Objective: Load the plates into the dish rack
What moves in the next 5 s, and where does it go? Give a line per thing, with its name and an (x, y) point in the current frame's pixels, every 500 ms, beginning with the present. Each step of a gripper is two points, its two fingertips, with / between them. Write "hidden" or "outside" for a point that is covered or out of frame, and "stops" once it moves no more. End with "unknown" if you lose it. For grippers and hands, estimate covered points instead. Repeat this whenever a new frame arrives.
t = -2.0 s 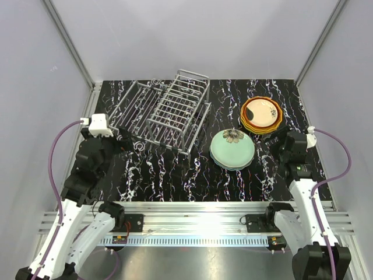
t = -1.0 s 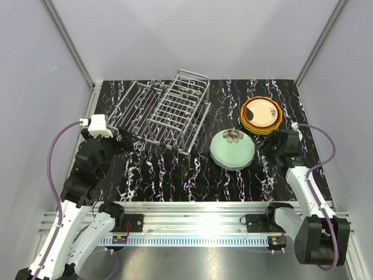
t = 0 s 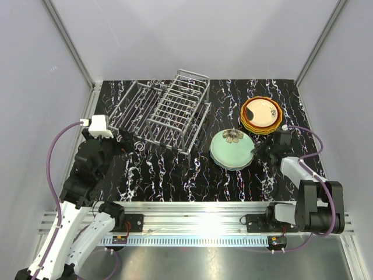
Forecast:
robot's right gripper: (252, 151)/(254, 153) (255, 154)/(256, 155) (255, 155)/(256, 155) (251, 153)/(259, 158) (251, 152)/(255, 156) (255, 154)/(257, 155) (256, 155)/(256, 155) (258, 155)/(260, 156) (249, 148)/(262, 157) (241, 148)/(255, 154) (248, 149)/(252, 151)

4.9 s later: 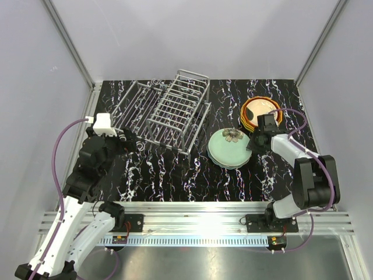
mint green flower plate: (230, 147) (231, 148) (234, 146) (233, 145) (233, 145) (236, 149) (240, 152) (240, 153) (239, 152) (239, 151) (238, 149)
robot's left gripper: (112, 133)/(135, 133) (112, 133)/(135, 133) (112, 133)/(135, 133) (112, 133)/(135, 133) (112, 133)/(135, 133) (142, 135)/(160, 139) (182, 152)/(193, 161) (221, 150)/(228, 154) (216, 149)/(222, 151) (216, 149)/(221, 150) (216, 147)/(221, 148)
robot's right gripper: (248, 149)/(252, 151) (251, 150)/(254, 152) (254, 148)/(255, 149) (253, 145)/(253, 145) (252, 144)/(252, 144) (255, 148)/(255, 148) (260, 153)/(260, 153) (260, 155)/(260, 156) (259, 156)/(259, 156) stops

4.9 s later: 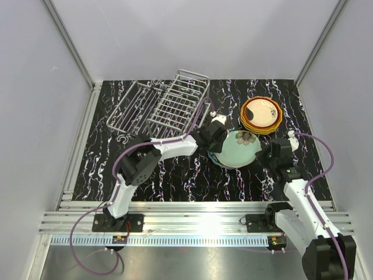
mint green flower plate: (238, 149) (237, 146) (237, 143) (237, 143) (234, 145) (233, 146) (237, 145) (242, 128) (240, 102) (236, 77) (229, 68)
robot's left gripper: (216, 147)/(221, 148) (216, 146)/(220, 147) (215, 145)/(219, 145) (215, 144)/(218, 145) (214, 144)/(219, 145) (222, 140)/(229, 142) (221, 131)/(221, 131) (157, 110)/(179, 119) (120, 125)/(145, 131) (115, 129)/(141, 133) (114, 128)/(139, 131)
robot's right gripper: (257, 154)/(257, 154) (255, 147)/(257, 149) (252, 143)/(255, 146) (250, 141)/(253, 144) (250, 143)/(251, 144) (248, 148)/(249, 149) (253, 148)/(254, 149) (260, 128)/(261, 129) (258, 102)/(259, 103) (253, 68)/(254, 68) (242, 57)/(243, 57)

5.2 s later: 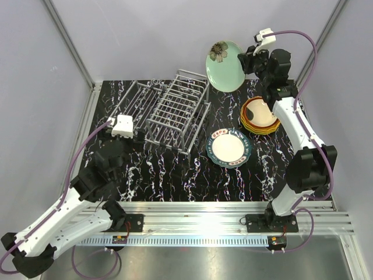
mint green flower plate: (226, 66) (223, 66) (213, 67) (207, 66) (197, 65) (190, 68) (187, 69) stops
robot's right gripper: (239, 55)/(240, 55) (234, 54)/(235, 53) (221, 54)/(222, 53) (212, 53)/(213, 52) (203, 52)/(204, 51) (194, 57)/(195, 56) (190, 56)/(193, 52) (188, 56)/(198, 44) (199, 50)/(214, 37) (244, 94)/(256, 95) (250, 144)/(261, 150)

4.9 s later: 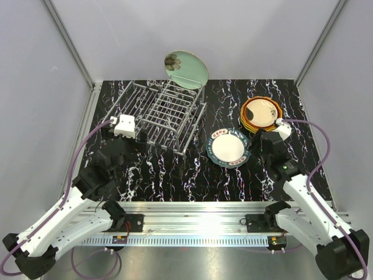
white plate with lettered rim: (228, 148) (228, 148) (228, 148) (228, 147) (226, 146) (225, 145) (224, 144) (224, 143) (223, 142) (225, 141) (230, 142)
robot's left gripper: (118, 129)/(143, 132) (121, 129)/(146, 133) (123, 129)/(147, 134) stops
robot's right gripper: (249, 141)/(260, 146) (247, 147)/(255, 153) (245, 152)/(251, 155) (246, 152)/(250, 155) (247, 153)/(248, 153) (242, 149)/(246, 152) (238, 148)/(244, 151) (237, 145)/(241, 149) (239, 146)/(240, 147) (244, 142)/(245, 142) (249, 142)/(249, 143)

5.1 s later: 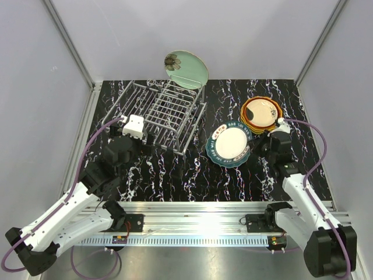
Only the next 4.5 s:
white plate with lettered rim: (231, 142) (238, 127) (231, 106) (217, 92) (210, 82) (209, 81) (206, 79) (196, 77) (186, 76) (179, 86)
robot's right gripper: (249, 142)/(250, 142) (258, 129)/(259, 129) (255, 97)/(256, 97) (233, 81)/(234, 80) (222, 69)/(222, 68) (220, 67)/(221, 67) (211, 68)/(211, 68) (201, 67)/(201, 66) (193, 66)/(195, 65) (191, 64)/(194, 60)

